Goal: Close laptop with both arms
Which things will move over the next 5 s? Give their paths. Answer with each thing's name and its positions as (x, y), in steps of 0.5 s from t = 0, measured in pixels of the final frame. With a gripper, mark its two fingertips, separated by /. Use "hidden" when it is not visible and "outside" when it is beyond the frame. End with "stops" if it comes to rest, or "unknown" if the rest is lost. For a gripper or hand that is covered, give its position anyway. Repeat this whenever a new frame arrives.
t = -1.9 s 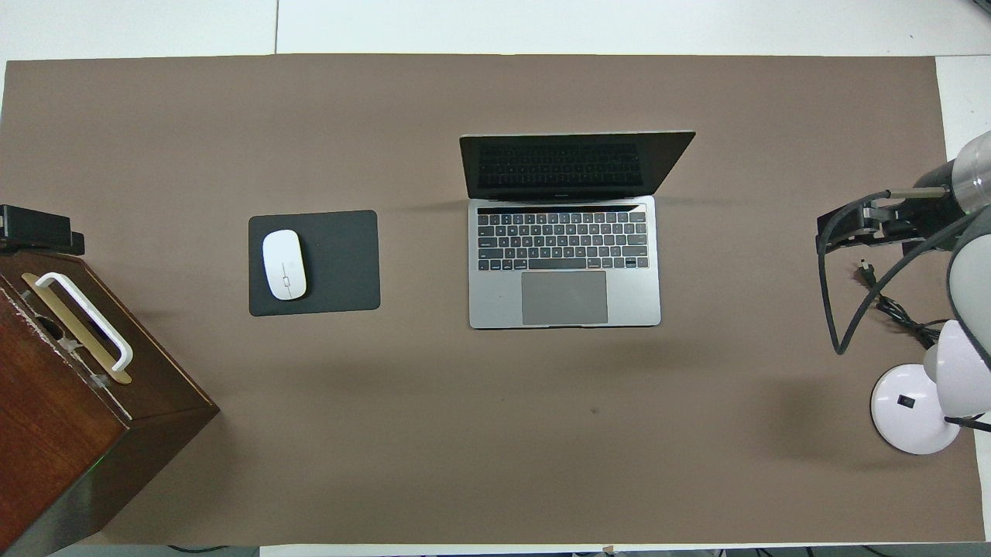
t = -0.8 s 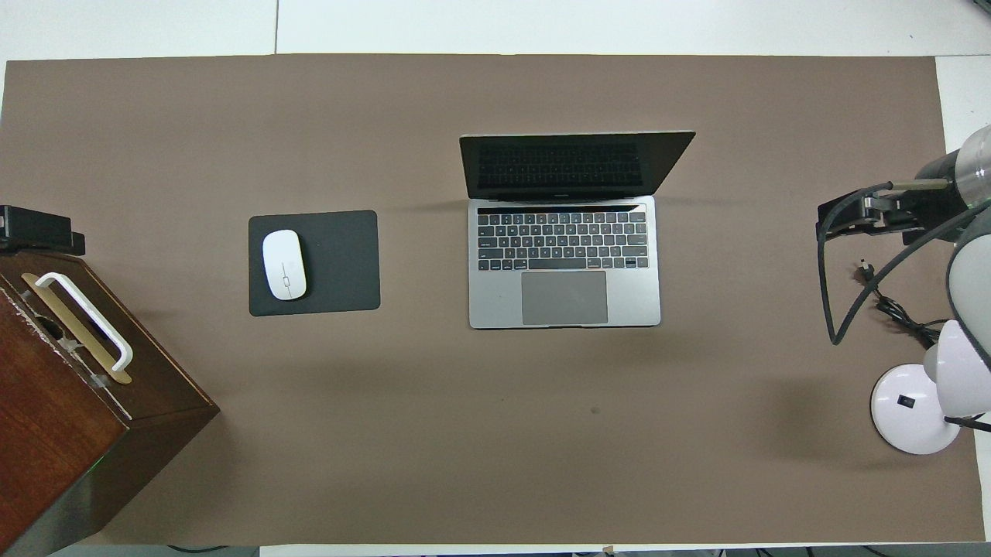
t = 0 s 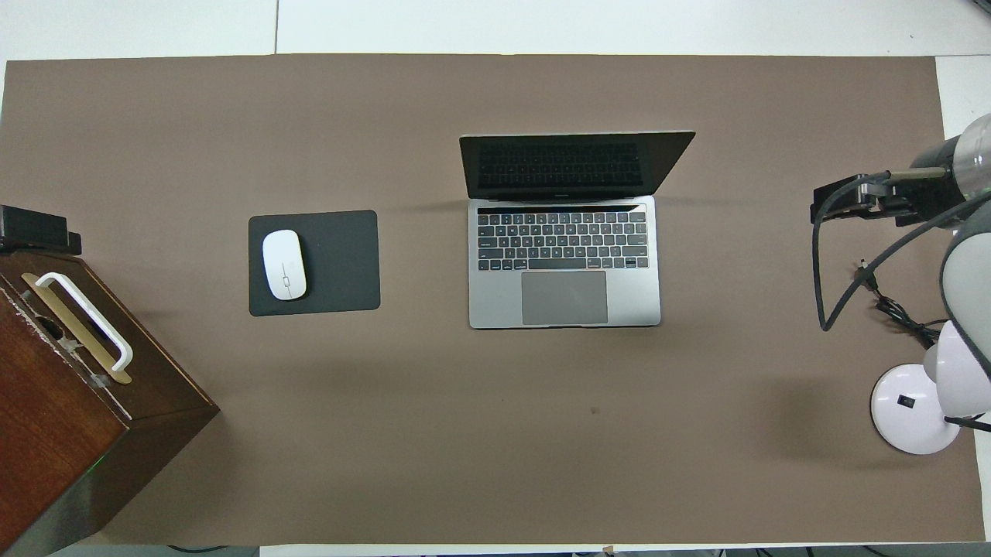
robot's left gripper: (78, 248)/outside (77, 245)/outside (50, 246)/(35, 249) (46, 236)/(45, 236) (120, 222)/(119, 222) (234, 233)/(234, 233) (330, 248)/(329, 248) (393, 256)/(392, 256) (438, 266)/(437, 266) (462, 278)/(462, 277) (480, 297)/(479, 297)
robot's right gripper: (900, 221)/(820, 218) (875, 202)/(805, 202) (831, 179)/(821, 180) (787, 154)/(786, 154) (762, 118)/(761, 118) (728, 94)/(728, 94) (690, 80)/(689, 81) (655, 93)/(655, 93) (642, 101)/(641, 101) (634, 119)/(634, 119) (629, 132)/(628, 132)

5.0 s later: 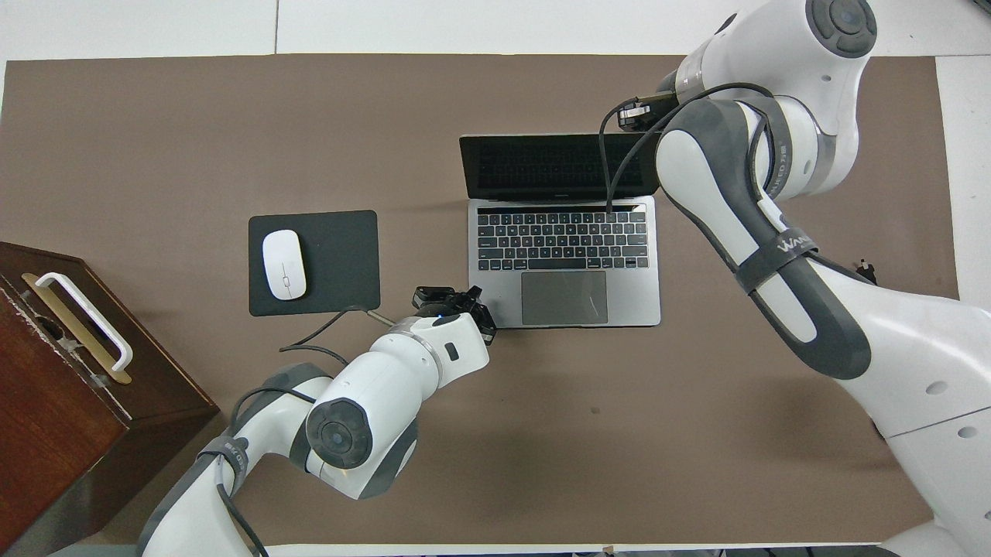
silver laptop: (568, 229) (568, 229) (568, 234) (567, 244) (567, 253) (567, 259) stops
robot's right gripper: (629, 131)/(629, 131) (624, 138)/(623, 138) (619, 150)/(619, 150) (619, 168)/(618, 168) (618, 192)/(617, 192) (618, 213)/(618, 213) (620, 226)/(620, 226) (621, 232)/(620, 232) stops

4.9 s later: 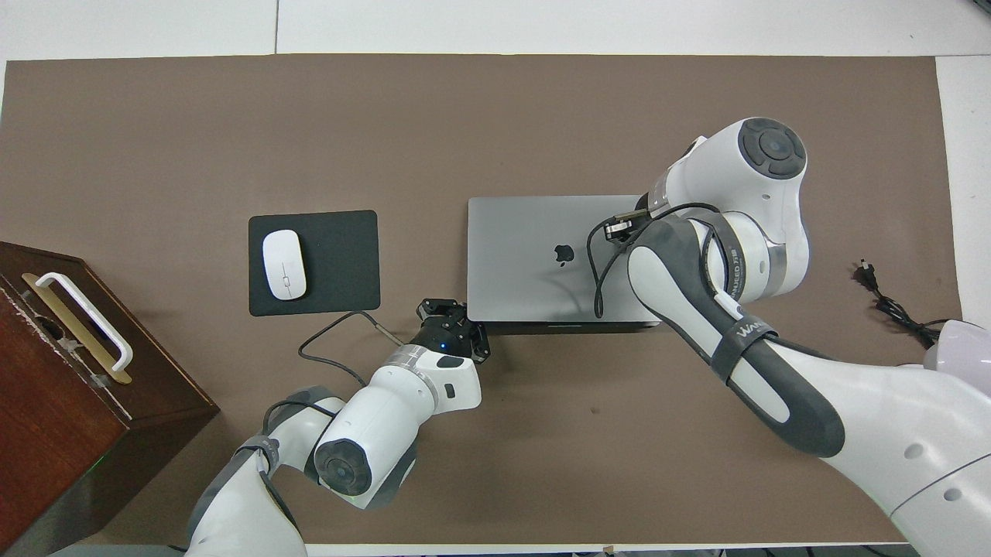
robot's left gripper: (477, 303)/(476, 303) (477, 303)/(476, 303) (477, 303)/(476, 303) (477, 303)/(476, 303) (477, 303)/(476, 303) (476, 304)/(475, 304) (462, 316)/(462, 315) (429, 340)/(429, 340) (376, 362)/(376, 362) (284, 359)/(281, 357) (219, 347)/(164, 328)
robot's right gripper: (622, 239)/(621, 239) (622, 242)/(621, 242) (627, 236)/(626, 236) (682, 215)/(681, 215) (747, 208)/(701, 213) (839, 251)/(766, 254) (848, 288)/(774, 292) (867, 283)/(792, 283) stops

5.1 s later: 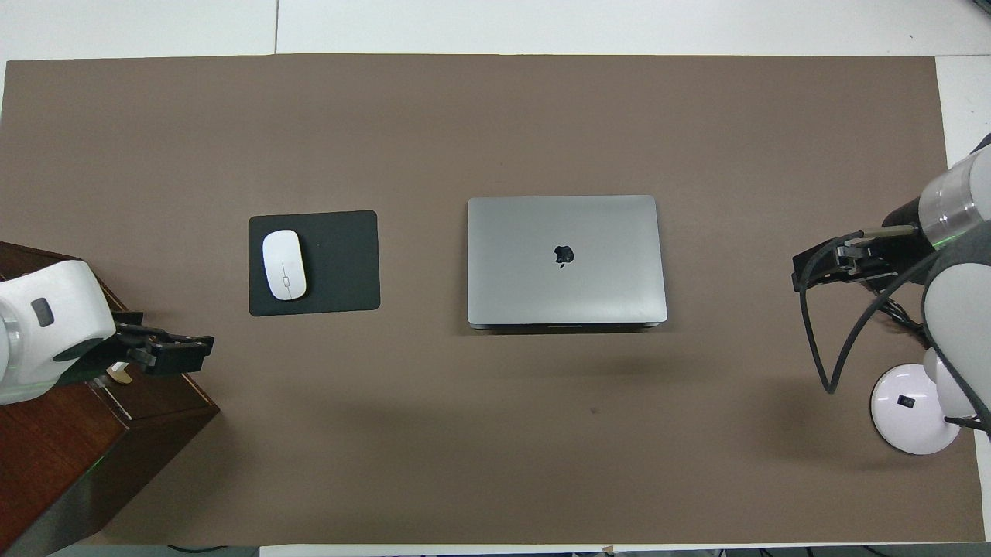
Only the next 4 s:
robot's left gripper: (212, 345)/(151, 325) (137, 322)/(64, 308) (134, 324)/(61, 309) (122, 324)/(45, 313) (114, 319)/(34, 306) (104, 312)/(22, 299) (103, 306)/(19, 298) (103, 304)/(19, 299) (94, 287)/(9, 284)
robot's right gripper: (874, 281)/(798, 282) (874, 281)/(798, 282) (874, 281)/(798, 282) (882, 272)/(806, 275) (892, 267)/(815, 271) (900, 260)/(821, 264) (916, 257)/(836, 259) (953, 254)/(868, 255) (950, 253)/(867, 253)

